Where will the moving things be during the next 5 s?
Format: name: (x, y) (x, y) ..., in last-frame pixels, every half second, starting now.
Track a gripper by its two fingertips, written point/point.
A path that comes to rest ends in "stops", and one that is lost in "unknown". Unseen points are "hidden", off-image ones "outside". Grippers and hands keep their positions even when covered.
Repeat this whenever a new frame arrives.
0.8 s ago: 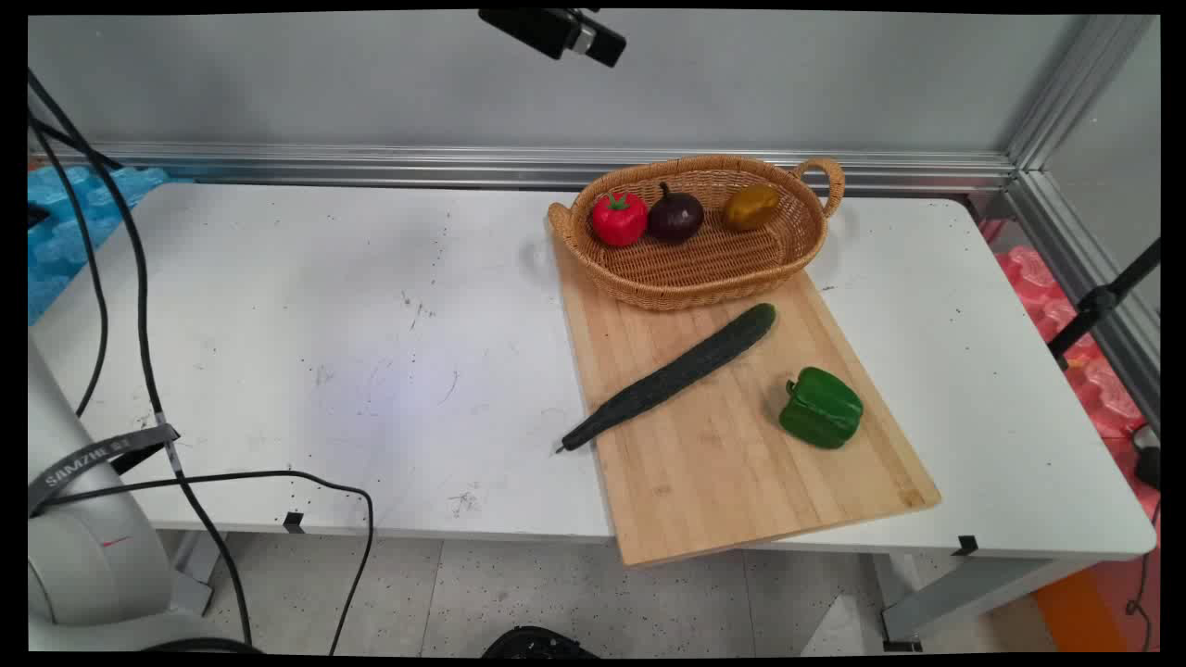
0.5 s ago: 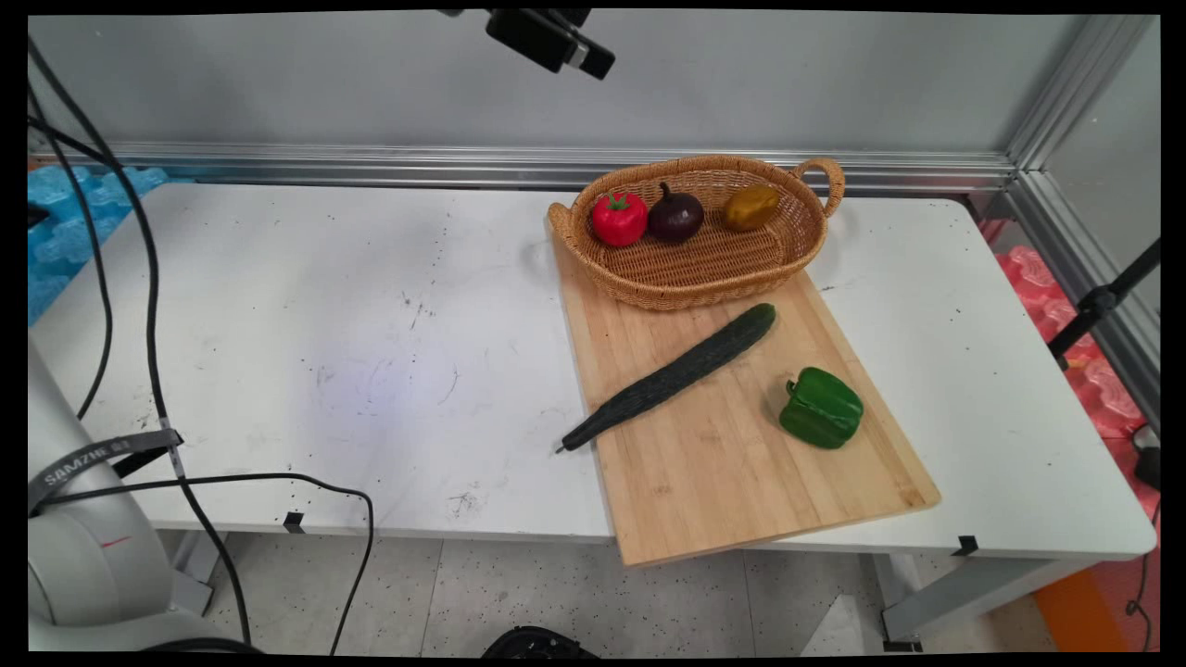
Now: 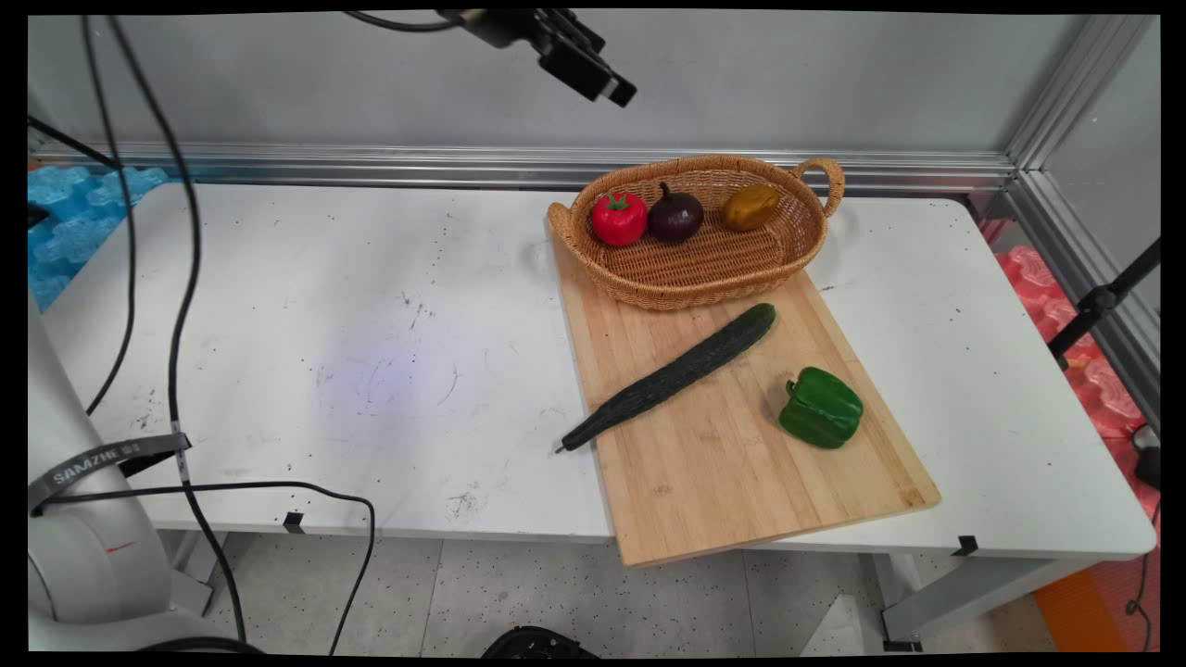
yellow-brown potato: (751, 208) (751, 208) (751, 208) (751, 208) (751, 208) (751, 205) (748, 193) (740, 177) (735, 208) (730, 239) (725, 283)
black robot gripper: (630, 96)/(617, 83) (659, 129)/(645, 114) (688, 163)/(672, 144) (719, 193)/(702, 170) (747, 216)/(730, 189) (762, 225)/(747, 196) (755, 211)/(745, 185) (744, 196)/(736, 167) (732, 231)/(727, 195) (719, 266)/(719, 224) (709, 311)/(714, 265)

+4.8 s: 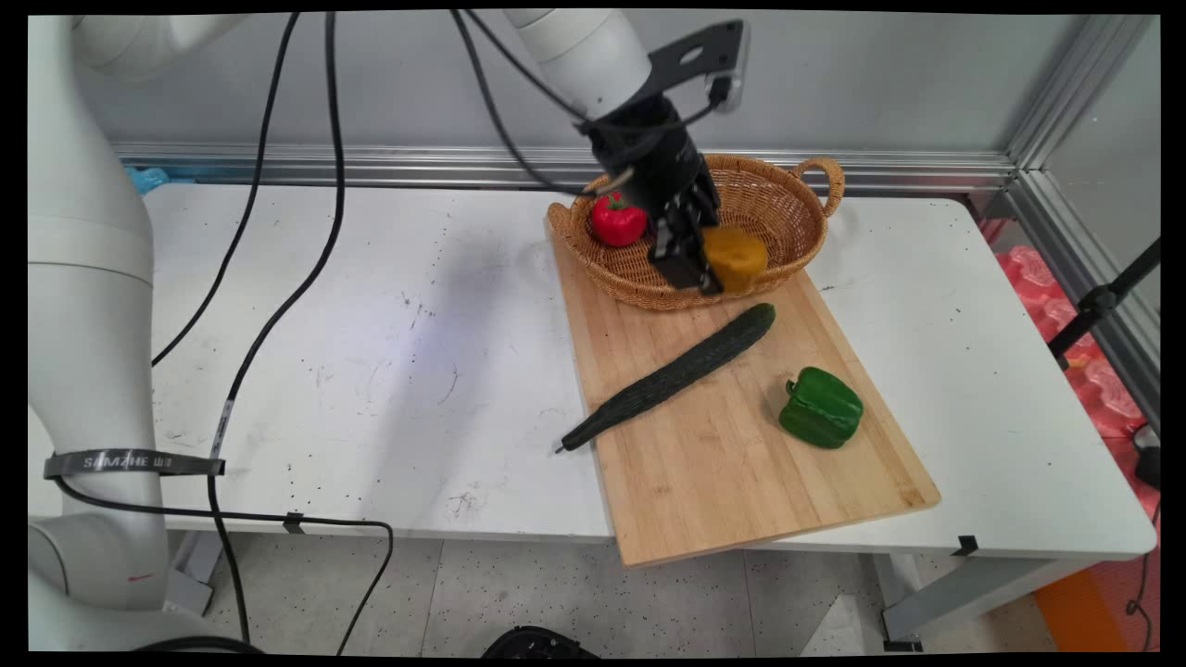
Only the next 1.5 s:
yellow-brown potato: (726, 258) (724, 320) (721, 383) (719, 441)
black robot gripper: (712, 287)/(713, 241) (706, 347)/(715, 302) (700, 407)/(717, 363) (695, 463)/(719, 421)

